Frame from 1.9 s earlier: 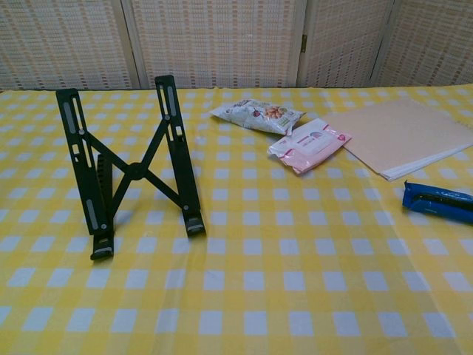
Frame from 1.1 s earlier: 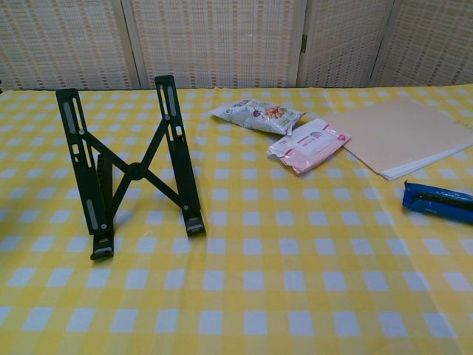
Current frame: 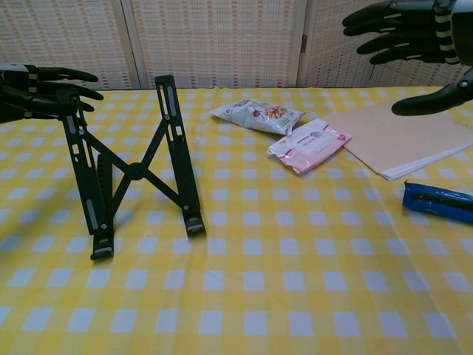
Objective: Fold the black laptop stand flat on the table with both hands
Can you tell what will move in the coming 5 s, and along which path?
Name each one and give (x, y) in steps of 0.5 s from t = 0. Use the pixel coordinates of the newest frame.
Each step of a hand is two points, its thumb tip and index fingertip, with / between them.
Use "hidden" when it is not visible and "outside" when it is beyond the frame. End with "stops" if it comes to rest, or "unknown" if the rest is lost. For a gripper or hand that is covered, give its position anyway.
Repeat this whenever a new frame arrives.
black laptop stand: (133, 169) (140, 170) (138, 171) (136, 172) (126, 177) (124, 183) stops
left robot hand: (74, 109)/(97, 79) (101, 108)/(116, 94) (89, 105)/(101, 95) (77, 104)/(90, 95) (61, 108)/(79, 98) (50, 123)/(69, 108) (43, 124)/(69, 102) (16, 141)/(55, 92) (2, 166)/(49, 113) (0, 180)/(47, 136) (0, 192)/(35, 133)
right robot hand: (392, 109)/(343, 23) (388, 121)/(342, 38) (322, 119)/(284, 52) (232, 122)/(207, 66) (163, 136)/(149, 74) (186, 167)/(157, 89) (215, 167)/(181, 89) (225, 143)/(191, 66) (239, 142)/(205, 69) (220, 183)/(191, 113) (195, 208)/(170, 142)

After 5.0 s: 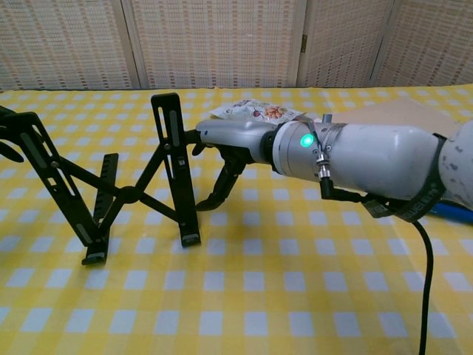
left robot hand: (0, 192)/(35, 133) (21, 206)/(49, 160) (47, 223)/(72, 184) (60, 220)/(80, 192) (72, 217)/(82, 197) (69, 214)/(78, 201) stops
right robot hand: (195, 208)/(170, 142) (191, 214)/(169, 152) (197, 206)/(174, 148) (198, 203)/(174, 146) (198, 204)/(174, 147) (200, 204)/(177, 150) (203, 203)/(183, 154) (199, 209)/(182, 161) (197, 213)/(184, 166) (191, 210)/(184, 165) (185, 205)/(182, 164)

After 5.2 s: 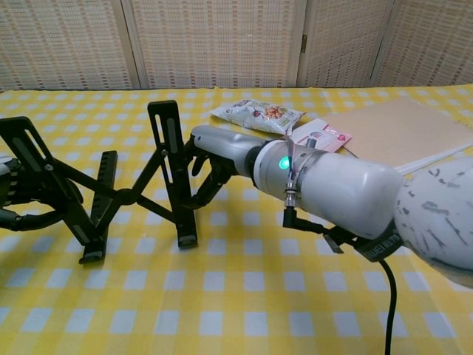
black laptop stand: (117, 185) (123, 173) (137, 179) (146, 195) (146, 195) (146, 195) (148, 196) (164, 201) (191, 213) (194, 216) (195, 216)
left robot hand: (66, 213)/(77, 200) (62, 190)/(76, 160) (49, 160)/(61, 116) (38, 150)/(58, 116) (57, 156)/(78, 120) (83, 161)/(104, 119) (98, 171)/(120, 129) (123, 172)/(149, 129) (146, 179)/(176, 133) (148, 180)/(176, 134) (147, 183)/(174, 137)
right robot hand: (183, 203)/(181, 164) (184, 178)/(176, 135) (192, 147)/(185, 92) (221, 142)/(194, 88) (237, 169)/(190, 118) (236, 188)/(185, 139) (240, 188)/(191, 138) (244, 190)/(195, 141) (257, 203)/(201, 151) (267, 224)/(208, 165) (257, 227)/(200, 167)

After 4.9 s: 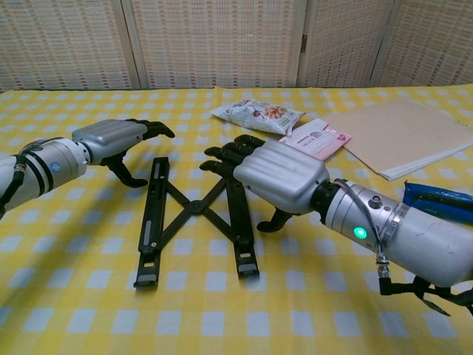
black laptop stand: (194, 216) (195, 216) (192, 217) (185, 217) (178, 220) (180, 222) (180, 222) (180, 222) (180, 222) (181, 222) (183, 217)
left robot hand: (146, 183)/(174, 136) (149, 186)/(174, 140) (153, 183)/(177, 144) (158, 187)/(181, 149) (161, 191)/(184, 150) (134, 174)/(154, 125) (95, 149)/(111, 97) (86, 152)/(101, 100) (83, 154)/(97, 104) stops
right robot hand: (258, 227)/(200, 166) (253, 229)/(197, 170) (244, 229)/(185, 168) (225, 228)/(165, 163) (209, 230)/(146, 163) (217, 228)/(148, 166) (231, 235)/(147, 197) (224, 235)/(143, 209) (220, 240)/(143, 217) (211, 237)/(137, 211) (202, 227)/(151, 209)

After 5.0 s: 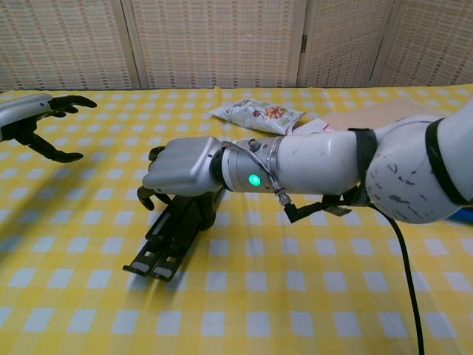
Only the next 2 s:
left robot hand: (82, 156)/(96, 106) (81, 151)/(94, 100) (64, 137)/(75, 81) (40, 120)/(49, 59) outside
right robot hand: (202, 227)/(151, 209) (205, 225)/(146, 198) (248, 193)/(176, 139) (370, 137)/(321, 62) (472, 122)/(441, 50)

